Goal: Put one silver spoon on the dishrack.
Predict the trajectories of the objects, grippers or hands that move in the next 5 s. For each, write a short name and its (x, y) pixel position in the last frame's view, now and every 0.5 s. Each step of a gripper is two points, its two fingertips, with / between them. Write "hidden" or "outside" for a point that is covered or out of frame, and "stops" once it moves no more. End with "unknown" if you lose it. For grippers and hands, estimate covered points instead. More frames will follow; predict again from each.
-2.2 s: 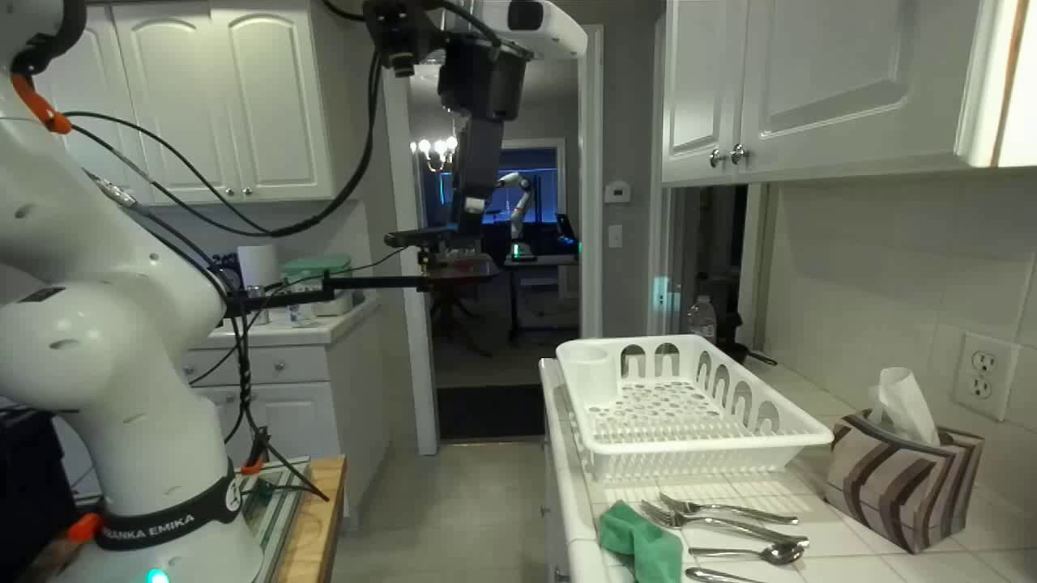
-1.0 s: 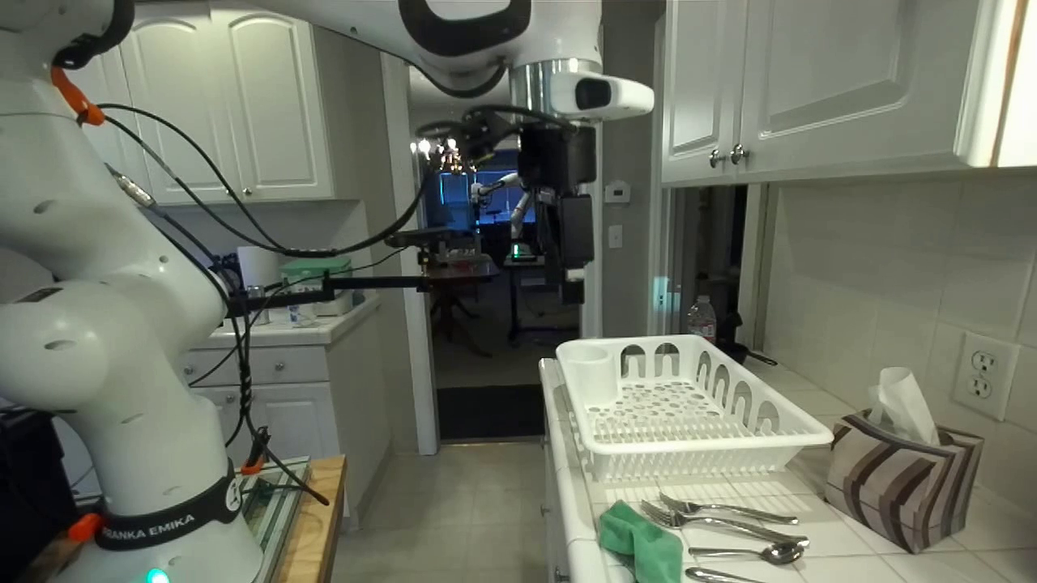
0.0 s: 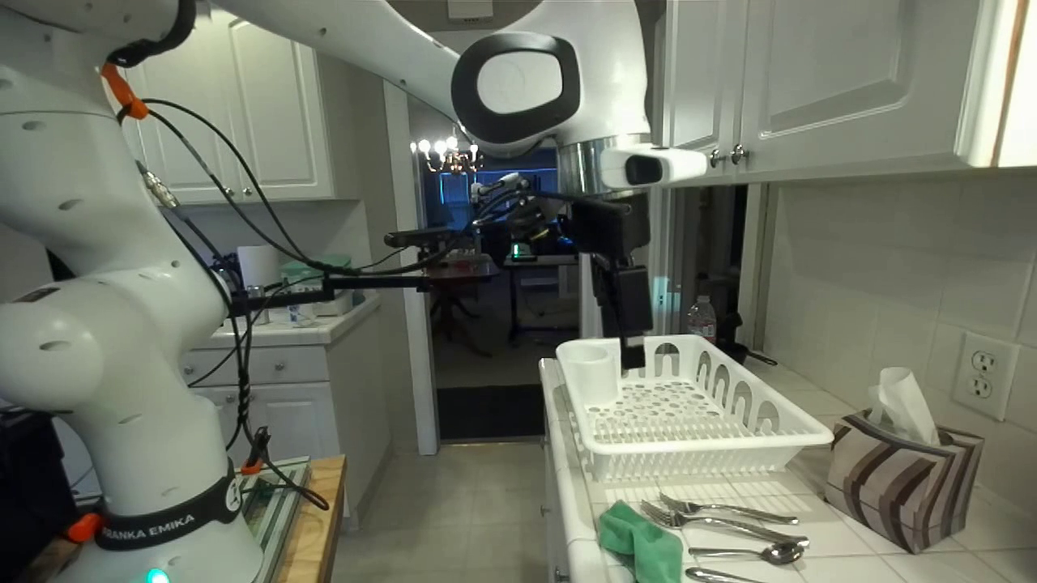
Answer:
gripper: (634, 366)/(615, 338) (711, 435)/(685, 396) (758, 490)/(728, 439) (765, 507)/(735, 454) (773, 564)/(742, 503) outside/(767, 529) outside/(808, 534) outside/(831, 551) outside/(820, 565) outside/(808, 581) outside

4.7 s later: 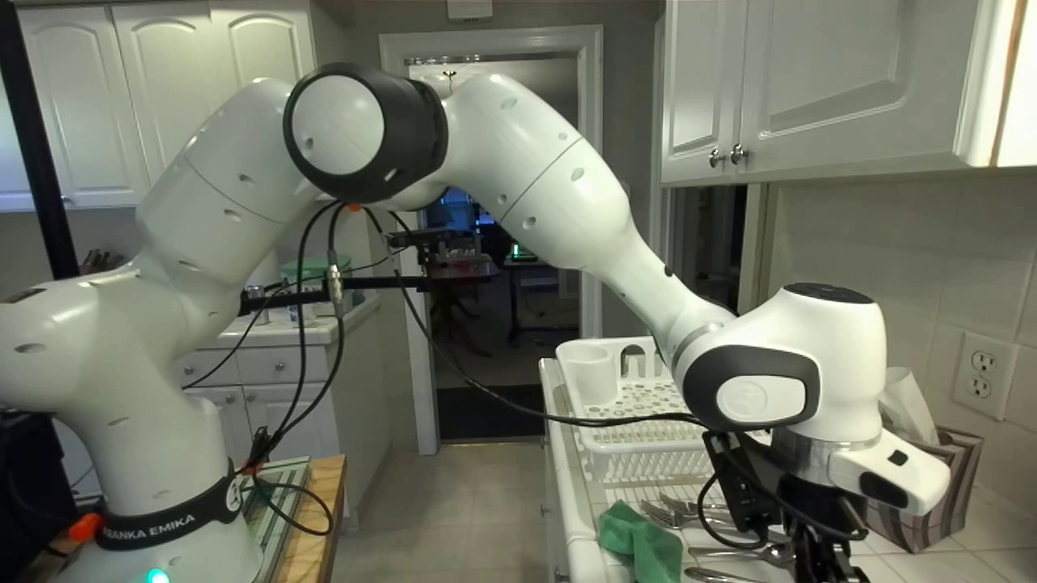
large silver spoon: (768, 580) (783, 577) (798, 574) (796, 538) (783, 480) (771, 421) (752, 395) (744, 387) (747, 375) (734, 352) (710, 327)
gripper: outside outside outside (861, 569)/(858, 565) (836, 505)/(832, 501) (785, 428)/(783, 426) (756, 393)/(754, 391) (752, 392)/(750, 390) (755, 387)/(753, 386) (741, 352)/(739, 351) (719, 328)/(717, 327)

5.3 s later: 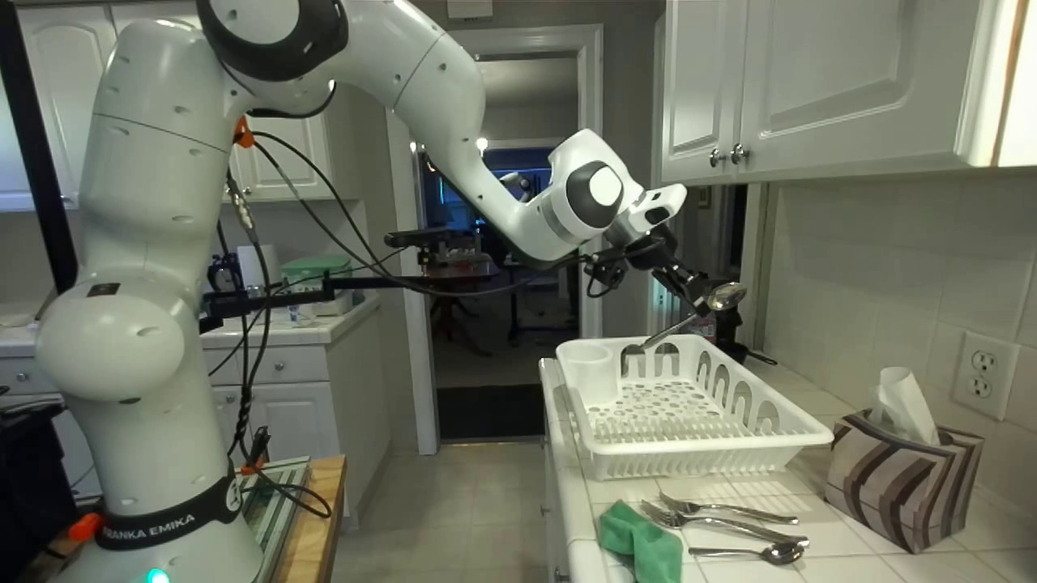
large silver spoon: (697, 314) (682, 295) (666, 291) (654, 293) (650, 293) (639, 294) (625, 299) (618, 308) (613, 318) (608, 332) (605, 342)
gripper: (707, 313)/(705, 313) (687, 292)/(686, 291) (671, 289)/(669, 289) (657, 291)/(655, 290) (658, 290)/(656, 290) (641, 290)/(639, 290) (630, 293)/(628, 293) (624, 302)/(622, 302) (620, 308)/(618, 308) (615, 323)/(613, 323) (614, 332)/(612, 332)

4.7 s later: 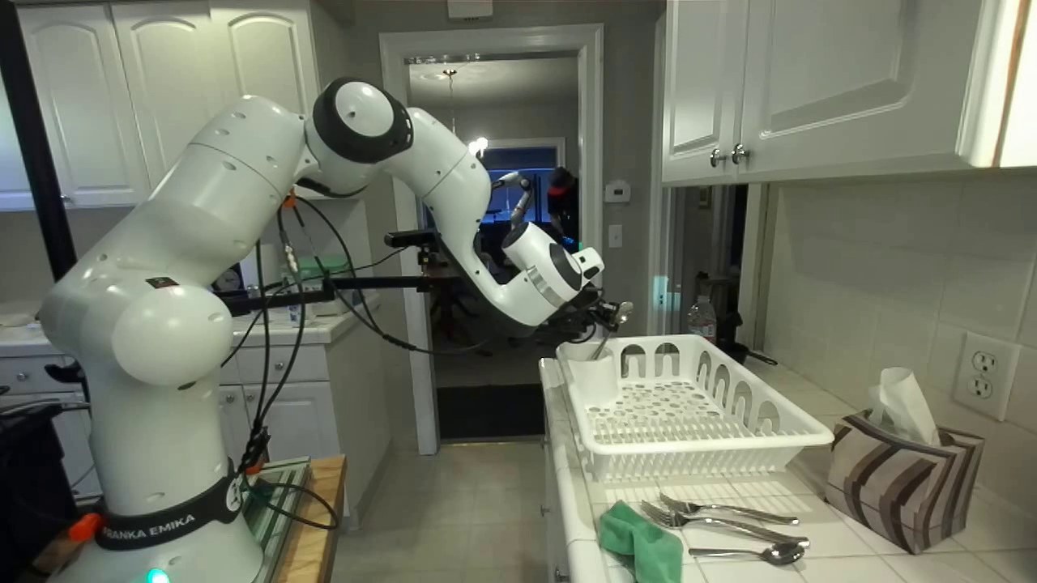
gripper: (614, 328)/(612, 328) (614, 333)/(612, 333) (620, 333)/(605, 333) (625, 328)/(596, 328) (620, 324)/(590, 323) (619, 318)/(589, 314) (619, 313)/(592, 309) (621, 295)/(595, 290) (619, 289)/(597, 280) (606, 292)/(585, 279) (606, 285)/(583, 275)

